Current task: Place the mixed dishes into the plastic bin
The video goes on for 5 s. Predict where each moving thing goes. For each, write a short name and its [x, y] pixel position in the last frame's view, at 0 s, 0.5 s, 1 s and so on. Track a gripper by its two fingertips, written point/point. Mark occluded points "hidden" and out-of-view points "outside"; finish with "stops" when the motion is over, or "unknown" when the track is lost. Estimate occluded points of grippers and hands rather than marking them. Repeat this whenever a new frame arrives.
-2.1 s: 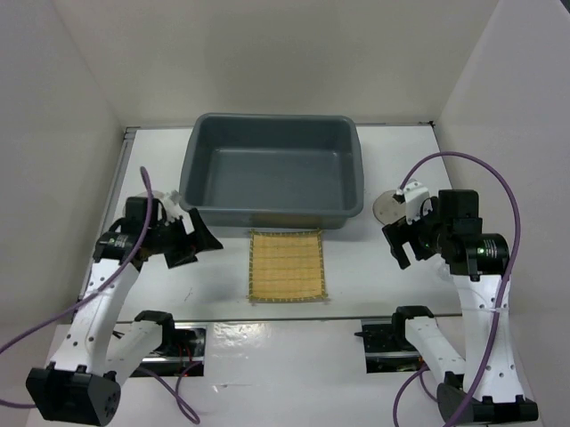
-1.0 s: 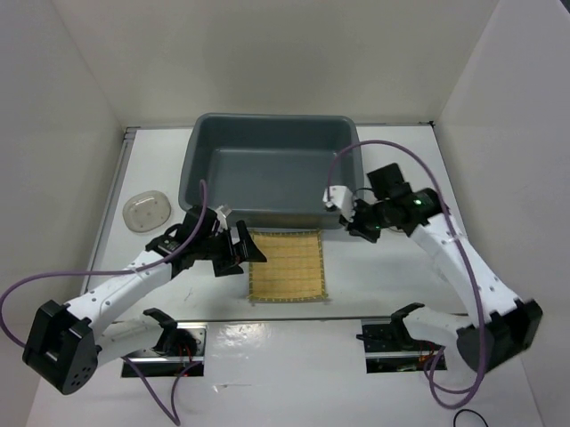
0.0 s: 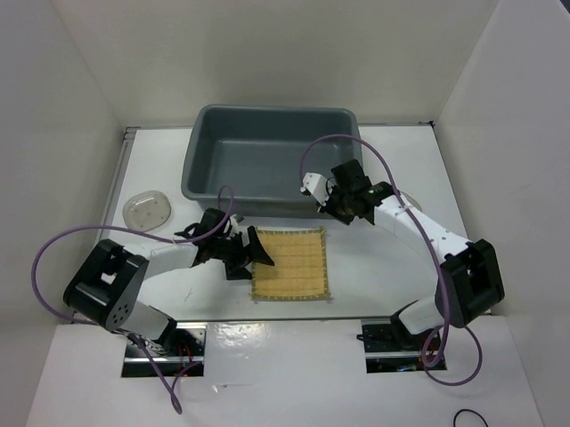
yellow bamboo mat: [289, 264] [296, 261] [303, 261] [308, 262] [302, 254] [293, 259] [286, 258] [282, 259] [291, 237] [306, 192] [295, 146]
robot's left gripper: [254, 277]/[273, 264] [261, 272]/[280, 261] [266, 275]/[287, 266] [273, 278]/[276, 277] [274, 267]/[274, 267] [264, 273]/[264, 273] [262, 258]/[262, 258] [260, 261]/[260, 261] [273, 240]/[273, 240] [277, 194]/[277, 194] [268, 149]/[268, 149]
robot's right gripper: [336, 214]/[336, 214] [336, 257]/[336, 257] [331, 264]/[331, 264] [330, 265]/[330, 265] [327, 264]/[327, 264] [339, 248]/[339, 248] [349, 245]/[349, 245] [354, 241]/[354, 241] [356, 237]/[356, 237] [369, 225]/[369, 225] [378, 218]/[378, 218]

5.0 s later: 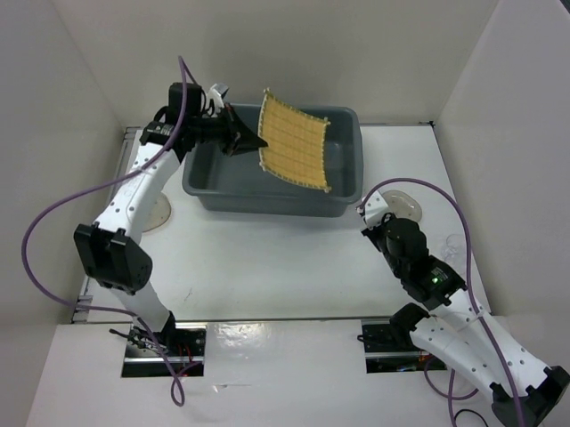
yellow bamboo mat: [294, 142] [298, 146] [299, 159] [299, 172] stops
smoky translucent plate: [397, 210] [397, 210] [397, 210] [397, 210] [397, 210] [397, 210] [397, 209] [402, 204] [411, 196] [367, 176] [291, 148]
robot's left gripper: [267, 145]/[267, 145] [274, 149]/[274, 149] [277, 161]/[277, 161] [266, 183]/[273, 178] [239, 192]/[262, 181] [196, 182]/[225, 169] [176, 239]/[207, 226] [165, 260]/[196, 245] [166, 261]/[197, 247] [170, 253]/[200, 239] [172, 222]/[190, 216]
robot's right gripper: [378, 218]/[378, 218] [383, 217]/[383, 217] [385, 217]/[385, 217] [386, 217]/[386, 217] [376, 225]/[405, 211] [415, 221]/[440, 209] [397, 237]/[415, 223] [391, 224]/[400, 216] [395, 214]/[396, 214] [395, 162]/[395, 162] [294, 172]/[294, 172]

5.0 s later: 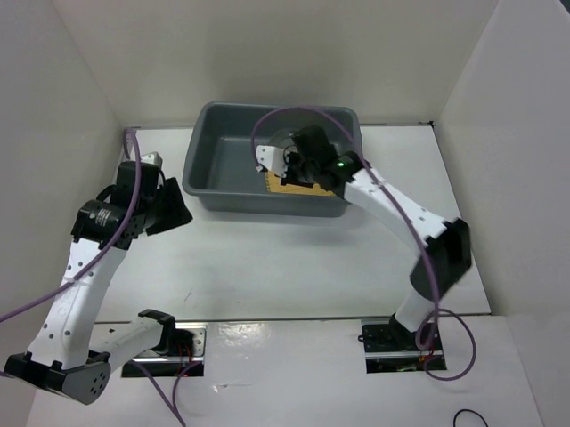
smoky translucent plate: [290, 148] [298, 159] [305, 170] stops
smoky translucent plate: hidden hidden hidden [147, 211] [147, 211] [147, 211] [148, 198] [149, 117] [252, 123] [300, 146] [303, 164]
robot's left gripper: [172, 221]/[190, 216] [170, 215]/[201, 205] [166, 216]/[196, 203] [133, 221]/[153, 196] [126, 240]/[137, 213] [135, 250]/[143, 229] [136, 230]/[136, 230] [138, 135]/[138, 135] [257, 116]/[257, 116] [282, 161]/[282, 161] [287, 170]/[288, 168]
robot's right gripper: [294, 173]/[294, 173] [292, 182]/[292, 182] [300, 192]/[302, 180] [333, 204]/[355, 176] [357, 234]/[383, 209] [351, 240]/[377, 216] [350, 242]/[374, 218] stops

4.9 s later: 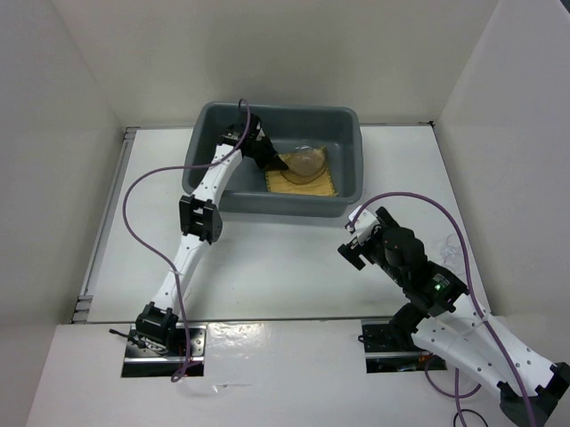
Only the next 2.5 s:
smoky translucent plate: [305, 163] [297, 169] stops
robot's left gripper: [287, 169]/[287, 169] [274, 161]/[291, 146] [235, 100]/[246, 92] [219, 144]/[235, 137] [201, 152]/[218, 143] [192, 151]/[210, 142]
robot's right gripper: [348, 243]/[371, 220] [347, 244]/[371, 220] [392, 218]/[422, 205] [436, 243]/[467, 235] [437, 255]/[461, 249] [425, 160]/[427, 159]

